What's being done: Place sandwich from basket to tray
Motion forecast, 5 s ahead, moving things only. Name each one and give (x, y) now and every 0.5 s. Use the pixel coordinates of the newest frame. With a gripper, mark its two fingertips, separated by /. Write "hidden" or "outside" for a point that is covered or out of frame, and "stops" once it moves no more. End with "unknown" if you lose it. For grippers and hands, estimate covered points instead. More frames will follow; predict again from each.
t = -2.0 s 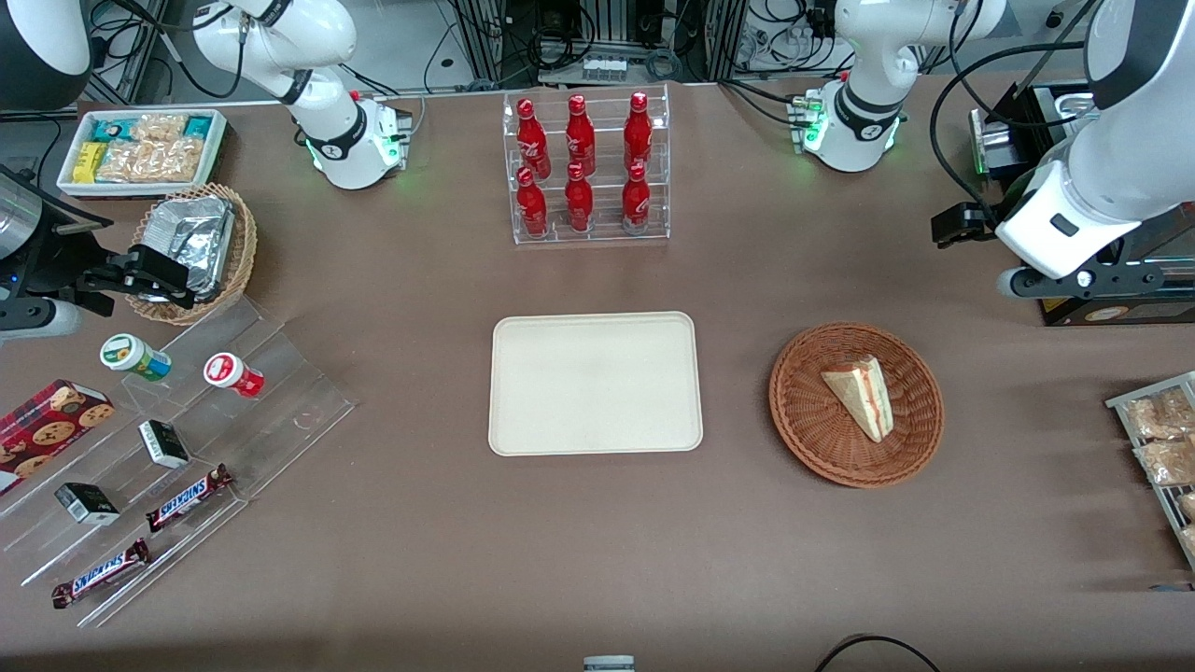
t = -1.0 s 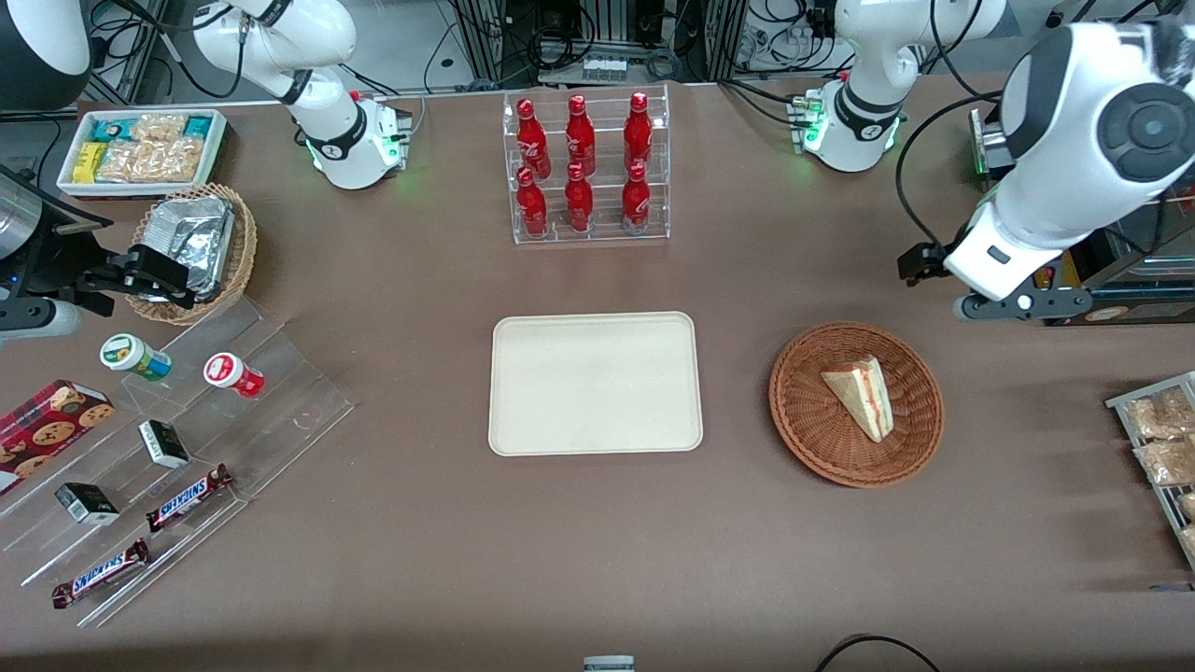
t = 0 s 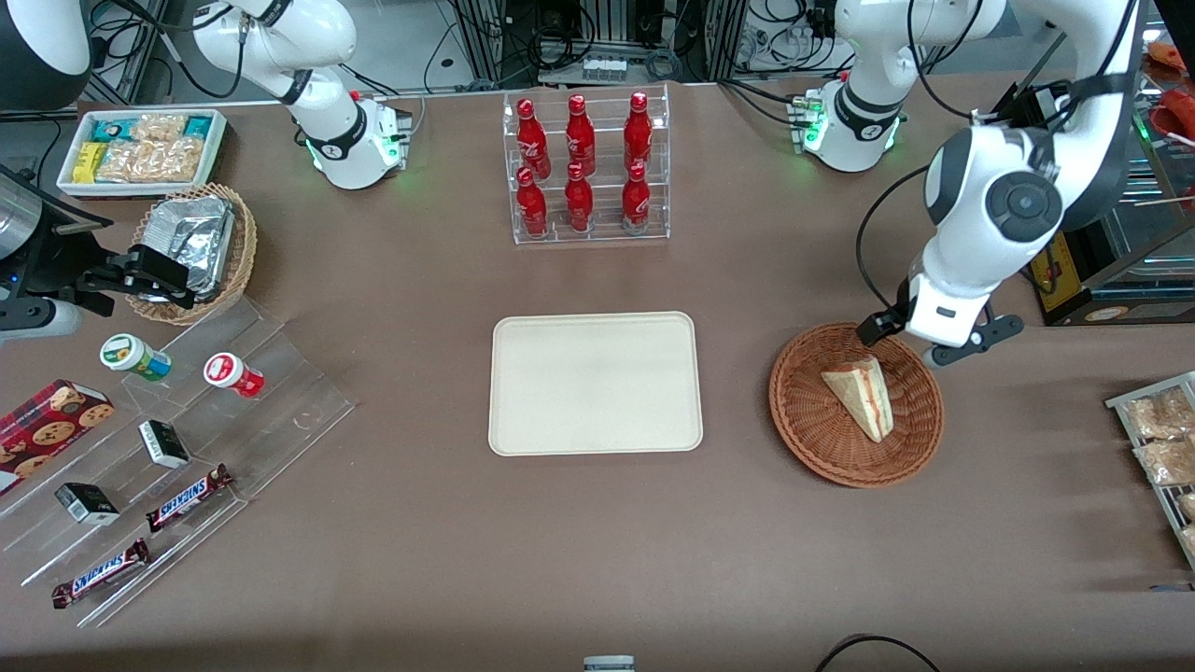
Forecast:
triangular sandwich: (861, 396) (861, 396) (860, 395) (834, 382) (809, 369) (782, 357) (688, 353) (658, 362) (647, 371) (628, 370) (628, 372)
gripper: (870, 341)/(919, 318) (850, 366)/(897, 345) (839, 387)/(879, 369) (855, 376)/(869, 370) (859, 340)/(868, 337) (777, 318)/(787, 318) (682, 319)/(691, 320) (660, 329)/(669, 330) (643, 342)/(651, 342) (626, 342)/(634, 343) (627, 344)/(635, 345)

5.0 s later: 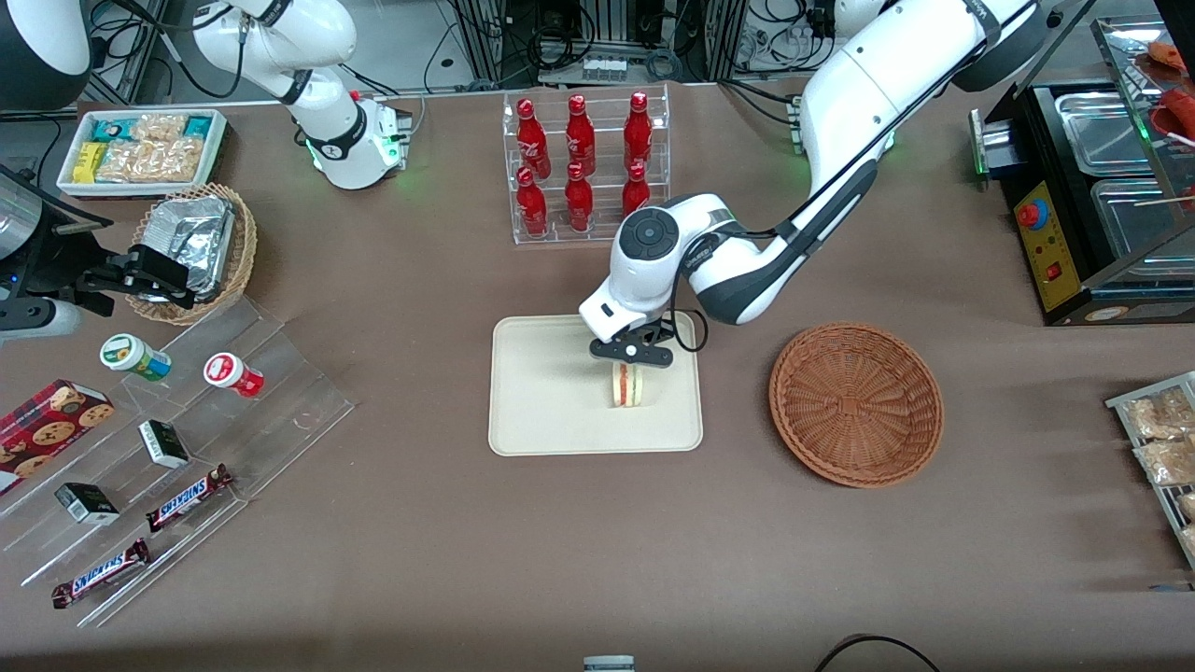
gripper: (627, 344)/(635, 345) (638, 353)/(646, 354) (637, 357)/(646, 358) (620, 357)/(662, 360) (639, 368)/(693, 365) (661, 373)/(722, 362) (728, 332)/(798, 320) (859, 281)/(941, 276) (954, 244)/(1042, 242) (934, 224)/(1017, 226) (922, 220)/(1003, 224)

